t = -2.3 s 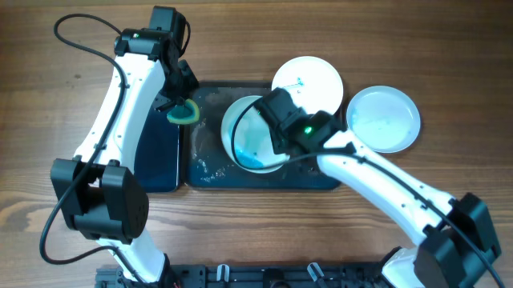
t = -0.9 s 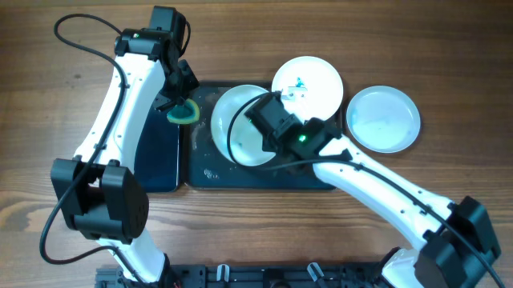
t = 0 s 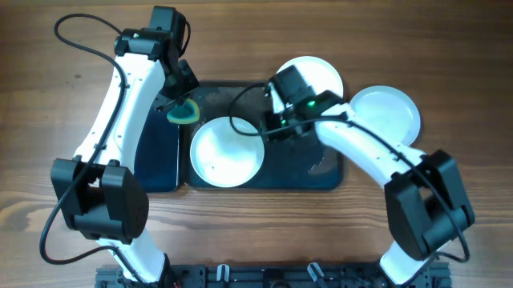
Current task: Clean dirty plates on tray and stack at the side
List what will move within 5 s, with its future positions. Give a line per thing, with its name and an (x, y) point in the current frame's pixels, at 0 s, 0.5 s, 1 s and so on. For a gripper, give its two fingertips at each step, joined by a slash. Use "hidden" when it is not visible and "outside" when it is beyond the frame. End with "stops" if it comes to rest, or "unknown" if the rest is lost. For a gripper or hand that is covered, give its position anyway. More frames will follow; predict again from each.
green and yellow sponge: (183, 111) (183, 111) (192, 119) (202, 129) (216, 143) (223, 136) (209, 135) (207, 136) (205, 138) (218, 143) (217, 133)
white plate with blue smear: (227, 152) (225, 152) (225, 144) (227, 134) (228, 134) (231, 132) (230, 133) (229, 134) (228, 135) stops
robot's left gripper: (178, 98)/(179, 98) (178, 98)/(179, 98) (180, 99)/(180, 99) (196, 115)/(196, 115) (215, 137)/(215, 136) (237, 128)/(237, 128) (204, 126)/(204, 126) (221, 128)/(221, 128) (225, 124)/(225, 124) (215, 137)/(215, 137) (222, 117)/(222, 117)
robot's right gripper: (261, 131)/(276, 129) (255, 141)/(260, 140) (255, 142)/(255, 142) (262, 139)/(262, 139) stops

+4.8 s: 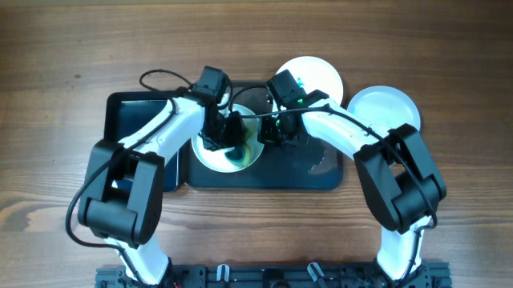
green and yellow sponge: (239, 150) (184, 107) (184, 109) (185, 111) (185, 114) (191, 113) (197, 113) stops
white plate with blue smear: (228, 138) (228, 139) (239, 132) (250, 124) (261, 117) (327, 105) (394, 93) (389, 113) (384, 119) stops
robot's left gripper: (241, 142)/(241, 142) (180, 102)/(180, 102) (186, 105)/(186, 105) (184, 105)/(184, 105) (182, 105)/(182, 105) (190, 105)/(190, 105) (195, 104)/(196, 104) stops
robot's right gripper: (263, 140)/(263, 141) (265, 142)/(265, 142) (301, 125)/(301, 125) (297, 118)/(297, 118) (293, 120)/(294, 120) (331, 112)/(331, 112) (433, 111)/(433, 112) (416, 137)/(417, 139) (401, 112)/(411, 120) (339, 79)/(361, 81) (333, 94)/(348, 94)

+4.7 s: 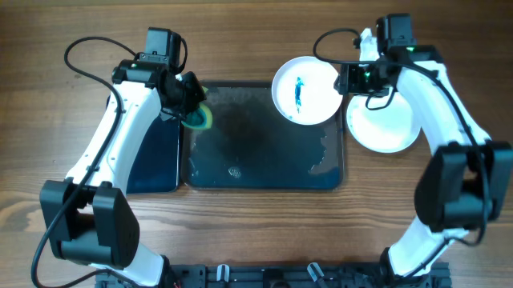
green and yellow sponge: (198, 113) (198, 113) (198, 112) (198, 112) (198, 111) (199, 110) (201, 120) (228, 138) stops
white plate with blue streak: (307, 90) (307, 90) (306, 91) (299, 101) (280, 118) (254, 134) (248, 126) (240, 130) stops
robot's left gripper: (195, 104)/(195, 104) (195, 104)/(195, 104) (195, 103)/(195, 103) (195, 103)/(195, 103) (195, 101)/(195, 101) (195, 102)/(196, 101) (199, 112)/(199, 112) (229, 127)/(229, 127) (228, 133)/(228, 133) (231, 132)/(231, 132) (212, 135)/(213, 135)
robot's right gripper: (335, 87)/(354, 89) (332, 95)/(346, 94) (334, 97)/(342, 97) (334, 100)/(334, 100) (306, 125)/(306, 125) (279, 137)/(291, 138) (280, 131)/(280, 131) (273, 134)/(273, 134) (270, 136)/(271, 136) stops

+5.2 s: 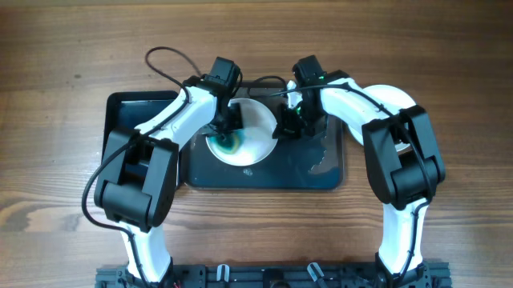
green and yellow sponge: (228, 139) (227, 139) (249, 137) (256, 137) (256, 137) (253, 136) (235, 139) (243, 138) (234, 136) (211, 134) (201, 128)
robot's left gripper: (235, 130)/(235, 130) (233, 126)/(233, 125) (250, 129)/(250, 129) (250, 120)/(250, 120) (229, 134)/(229, 134) (256, 129)/(256, 129) (216, 137)/(216, 137) (261, 131)/(261, 131) (211, 130)/(211, 130) (212, 125)/(212, 125) (193, 118)/(193, 118)
robot's right gripper: (275, 137)/(275, 137) (275, 136)/(275, 136) (275, 137)/(275, 137) (274, 135)/(275, 135) (272, 138)/(272, 139) (273, 137)/(273, 137) (271, 138)/(271, 138) (274, 137)/(274, 137) (272, 137)/(273, 137) (272, 137)/(272, 137) (285, 138)/(286, 138)

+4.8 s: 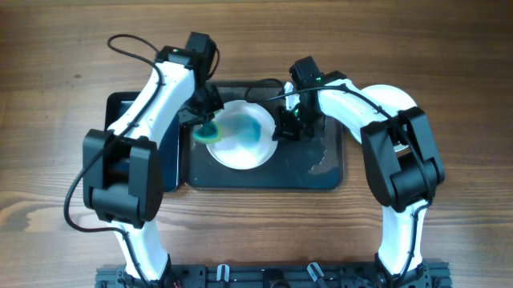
green and yellow sponge: (206, 130) (193, 125) (193, 125) (194, 124) (194, 123) (194, 123) (194, 123) (189, 125) (183, 128) (161, 136) (134, 144)
white plate with blue streak: (241, 134) (265, 130) (282, 106) (283, 97) (278, 104) (294, 99) (373, 85) (388, 97) (384, 115) stops
robot's left gripper: (205, 120)/(205, 120) (190, 118)/(191, 118) (191, 117)/(191, 117) (191, 116)/(191, 116) (191, 116)/(191, 116) (191, 116)/(191, 116) (191, 115)/(191, 115) (191, 115)/(191, 115) (187, 118)/(187, 118) (158, 119)/(158, 119) (131, 133)/(138, 131)
robot's right gripper: (276, 139)/(276, 139) (301, 125)/(302, 125) (320, 108)/(321, 108) (315, 101)/(315, 101) (310, 108)/(311, 108) (330, 107)/(330, 107) (417, 103)/(418, 104) (423, 126)/(424, 127) (403, 134)/(412, 140) (383, 108)/(399, 114) (378, 108)/(394, 114)

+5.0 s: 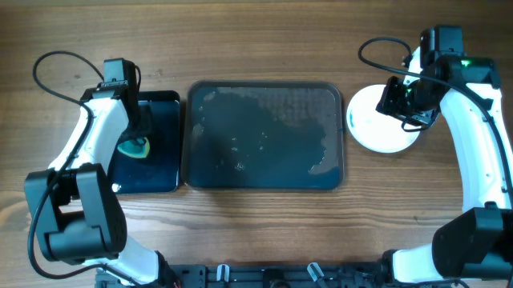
green and yellow sponge: (134, 144) (140, 145) (141, 139) stops
robot's left gripper: (131, 133)/(138, 131) (115, 129)/(156, 124) (123, 100)/(168, 93) (124, 100)/(168, 93) (124, 100)/(168, 93) (124, 100)/(169, 93) (124, 100)/(169, 93) (124, 100)/(169, 93) (124, 101)/(169, 93) (105, 104)/(155, 96) (120, 151)/(165, 146)
robot's right gripper: (378, 108)/(394, 114) (377, 107)/(402, 115) (398, 106)/(448, 116) (412, 124)/(466, 132) (427, 126)/(488, 132) (369, 144)/(418, 131) (355, 154)/(397, 142) (354, 155)/(394, 144) stops

